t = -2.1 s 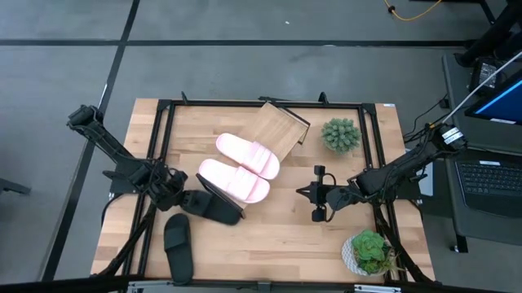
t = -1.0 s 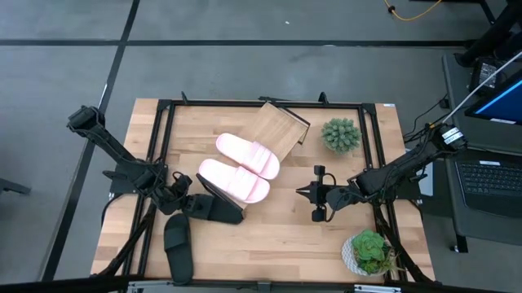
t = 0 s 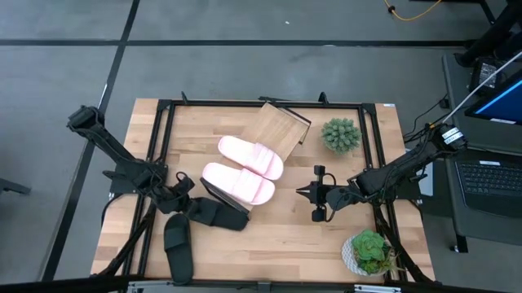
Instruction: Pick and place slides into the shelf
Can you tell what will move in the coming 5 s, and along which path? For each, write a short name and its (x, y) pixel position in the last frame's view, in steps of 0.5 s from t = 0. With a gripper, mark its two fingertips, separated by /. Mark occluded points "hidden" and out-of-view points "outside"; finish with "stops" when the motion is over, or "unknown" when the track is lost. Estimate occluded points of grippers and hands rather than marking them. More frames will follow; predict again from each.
black slide sandal: (216, 213) (218, 214) (220, 214) (224, 209) (240, 181) (250, 163) (260, 143) (267, 126) (269, 118) (270, 116) (275, 118)
robot's left gripper: (201, 211)/(201, 212) (196, 216)/(196, 216) (200, 215)/(200, 215) (205, 206)/(205, 206) (223, 186)/(223, 186) (229, 164)/(229, 164) (246, 140)/(246, 140) (253, 122)/(253, 122) (260, 107)/(260, 107) (261, 110)/(261, 110) (268, 113)/(268, 113)
robot's right gripper: (297, 192)/(297, 190) (297, 192)/(297, 190) (297, 192)/(297, 190) (297, 192)/(297, 190) (292, 192)/(292, 190) (291, 188)/(291, 186) (300, 175)/(300, 175) (307, 177)/(307, 176) (305, 181)/(305, 181) stops

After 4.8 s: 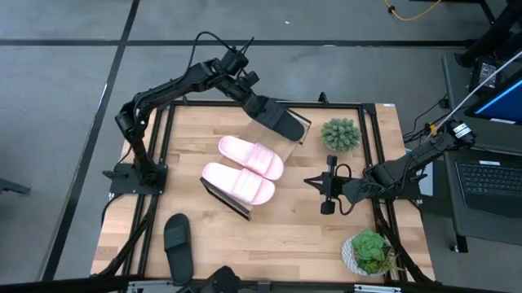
robot's left gripper: (265, 112)/(265, 112) (268, 111)/(268, 111) (270, 108)/(270, 108) (272, 113)/(272, 113) (270, 110)/(270, 110) (267, 108)/(268, 108) (268, 108)/(269, 110) (269, 106)/(272, 109) (273, 99)/(275, 101) (268, 100)/(270, 104) (257, 116)/(258, 120)

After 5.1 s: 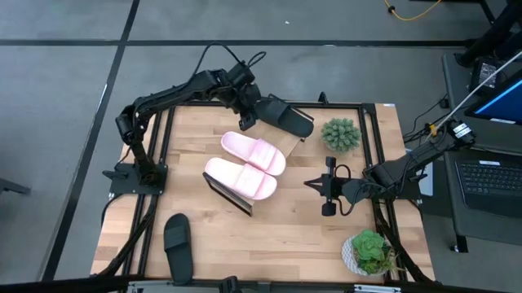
robot's left gripper: (257, 116)/(258, 119) (260, 118)/(260, 118) (259, 123)/(259, 123) (258, 119)/(258, 119) (261, 115)/(261, 115) (246, 106)/(246, 106) (215, 128)/(215, 128) (208, 170)/(208, 170) (199, 204)/(199, 204) (185, 220)/(185, 220) (179, 221)/(179, 221)

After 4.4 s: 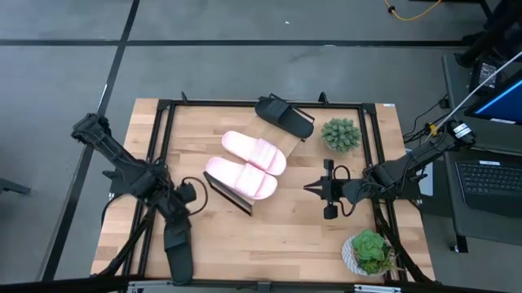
robot's left gripper: (184, 214)/(184, 214) (180, 223)/(180, 223) (178, 221)/(178, 221) (176, 217)/(178, 220) (176, 215)/(180, 222) (169, 220)/(173, 227) (171, 223)/(174, 229) (173, 224)/(176, 230) (179, 219)/(182, 225) (178, 218)/(183, 227) (179, 220)/(182, 231)

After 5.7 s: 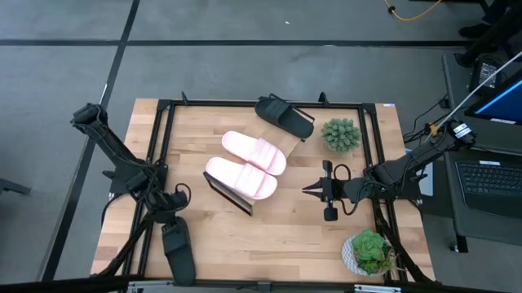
black slide sandal: (179, 251) (179, 251) (179, 251) (179, 251) (179, 251) (179, 251) (179, 251) (179, 251) (179, 252) (193, 247) (207, 242)
robot's left gripper: (177, 222)/(180, 231) (178, 231)/(181, 238) (178, 231)/(181, 238) (178, 231)/(181, 238) (177, 228)/(181, 235) (174, 233)/(177, 240) (177, 231)/(180, 238) (180, 234)/(182, 240) (176, 237)/(177, 241) (177, 242)/(177, 242) (188, 243)/(188, 243)

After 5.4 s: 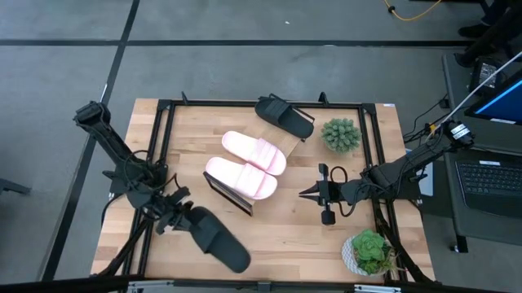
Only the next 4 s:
black slide sandal: (218, 238) (226, 220) (232, 203) (236, 170) (242, 149) (249, 129) (257, 119) (266, 121) (269, 121)
robot's left gripper: (201, 232)/(201, 232) (209, 217)/(209, 217) (213, 203)/(213, 203) (220, 170)/(220, 170) (228, 145)/(228, 145) (234, 121)/(234, 121) (243, 111)/(243, 111) (257, 112)/(257, 112) (262, 112)/(262, 112)
robot's right gripper: (300, 197)/(300, 195) (300, 197)/(300, 195) (300, 199)/(300, 197) (300, 200)/(300, 198) (299, 198)/(299, 197) (303, 184)/(303, 184) (310, 154)/(310, 154) (319, 146)/(319, 145) (319, 141)/(319, 141)

